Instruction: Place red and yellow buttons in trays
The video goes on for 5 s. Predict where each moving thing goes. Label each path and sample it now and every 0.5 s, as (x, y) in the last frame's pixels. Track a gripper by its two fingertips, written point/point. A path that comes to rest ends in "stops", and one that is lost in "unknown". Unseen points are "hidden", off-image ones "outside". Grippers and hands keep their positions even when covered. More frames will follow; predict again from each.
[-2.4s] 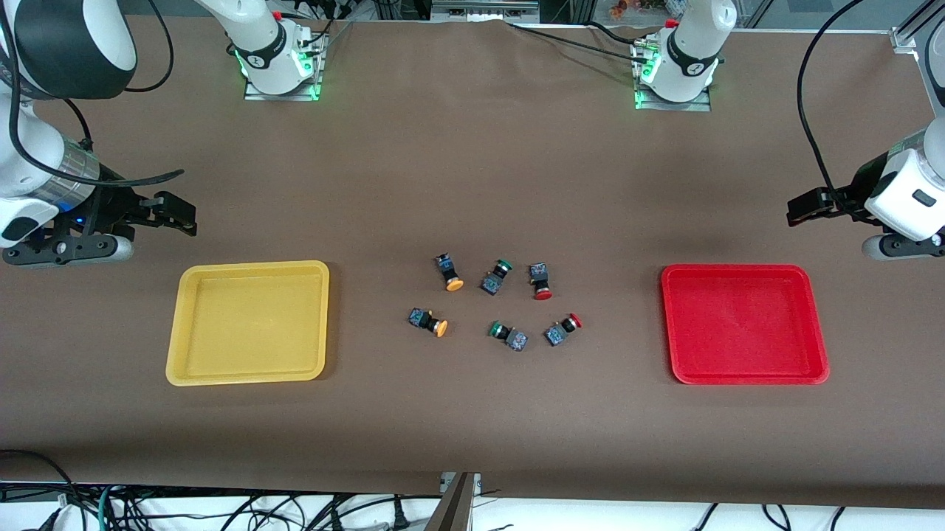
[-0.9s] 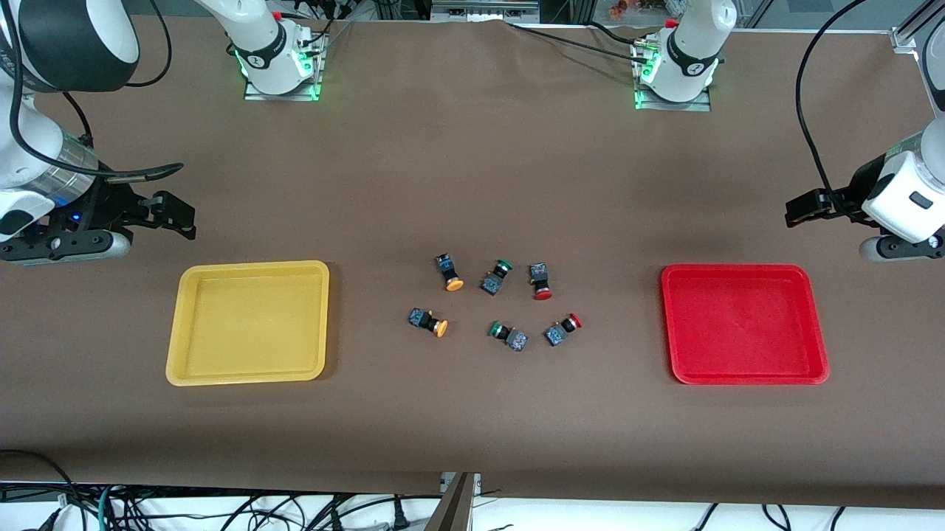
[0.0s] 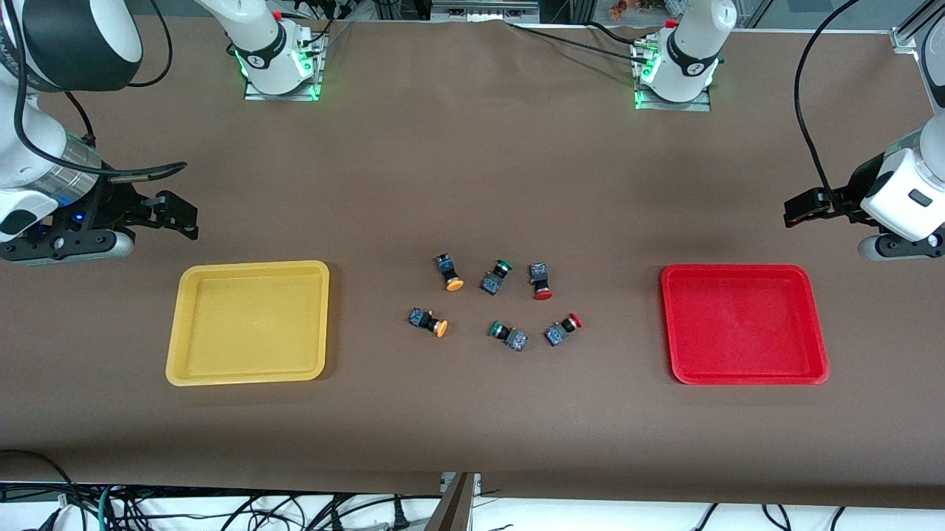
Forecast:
robot's left gripper: (787, 221)/(846, 217) (785, 221)/(843, 217) (780, 221)/(837, 217) (780, 221)/(837, 217) (773, 224)/(829, 220) (711, 239)/(765, 241) (657, 278)/(704, 282) (600, 282)/(644, 283) (558, 285)/(600, 282) (531, 279)/(571, 274) (522, 273)/(560, 268)
robot's right gripper: (136, 241)/(194, 235) (137, 241)/(194, 235) (137, 241)/(194, 235) (137, 241)/(194, 235) (134, 242)/(191, 236) (193, 292)/(244, 285) (271, 316)/(318, 303) (373, 328)/(411, 309) (402, 330)/(437, 310) stops

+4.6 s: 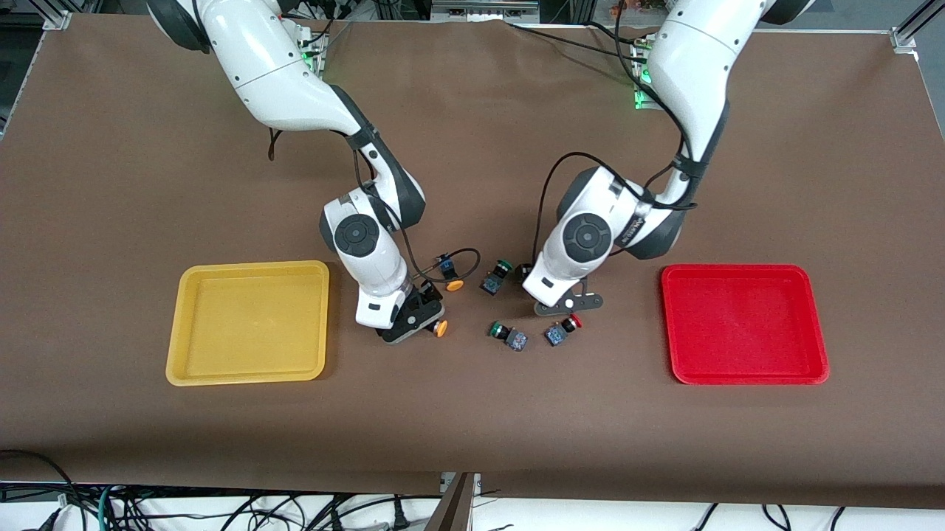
yellow push button: (428, 322) (428, 322) (426, 324) (424, 327) (421, 330) (367, 332) (288, 334) (261, 330) hidden (261, 330) (261, 330)
red push button: hidden hidden hidden hidden hidden (656, 316) (718, 318) (766, 318) (785, 316) stops
robot's left gripper: (528, 278)/(567, 273) (522, 273)/(560, 268) (519, 274)/(557, 270) (527, 275)/(548, 273) (537, 285)/(553, 283) (605, 305)/(622, 304) (717, 317)/(735, 318) (748, 312)/(765, 312) (772, 311)/(788, 310) (769, 311)/(784, 310) (753, 322)/(790, 323)
robot's right gripper: (397, 332)/(431, 311) (399, 330)/(433, 309) (401, 327)/(434, 307) (408, 329)/(428, 315) (403, 332)/(421, 320) (364, 333)/(383, 320) (244, 337)/(265, 324) (237, 335)/(265, 319) (288, 317)/(320, 305) (388, 279)/(421, 273) (423, 266)/(455, 263)

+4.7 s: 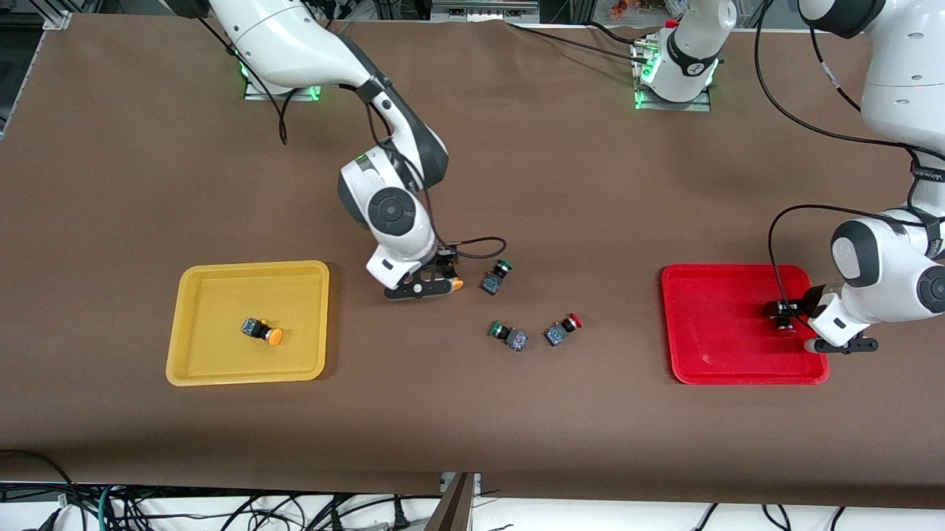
yellow push button: (449, 271) (449, 270) (449, 269) (397, 278) (303, 307) stops
red push button: (563, 329) (563, 329) (563, 329) (563, 329) (563, 329) hidden hidden hidden (705, 333) (722, 316) (719, 310)
robot's left gripper: (765, 312)/(788, 311) (735, 327)/(775, 332) (669, 325)/(709, 339) (599, 327)/(636, 347) (554, 320)/(588, 343) (540, 314)/(572, 338) (545, 321)/(562, 334) (620, 356)/(636, 364) (705, 330)/(723, 333) (714, 315)/(730, 316) (707, 310)/(723, 309)
robot's right gripper: (410, 270)/(443, 266) (426, 263)/(458, 261) (434, 264)/(457, 262) (386, 281)/(400, 277) (278, 309)/(292, 304) (285, 307)/(300, 303) (268, 310)/(309, 304) (209, 247)/(261, 243) (145, 204)/(201, 199) (127, 207)/(185, 202) (115, 205)/(175, 200)

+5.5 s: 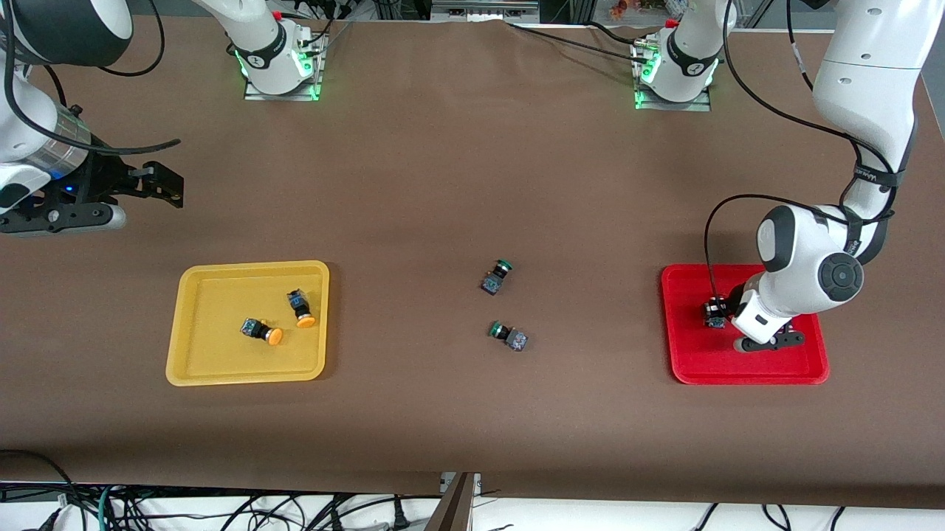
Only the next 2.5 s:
robot's left gripper: (703, 314)/(719, 312) (712, 319)/(754, 314) (732, 311)/(779, 308) (781, 289)/(837, 285) (779, 211)/(839, 208) (774, 197)/(831, 193)

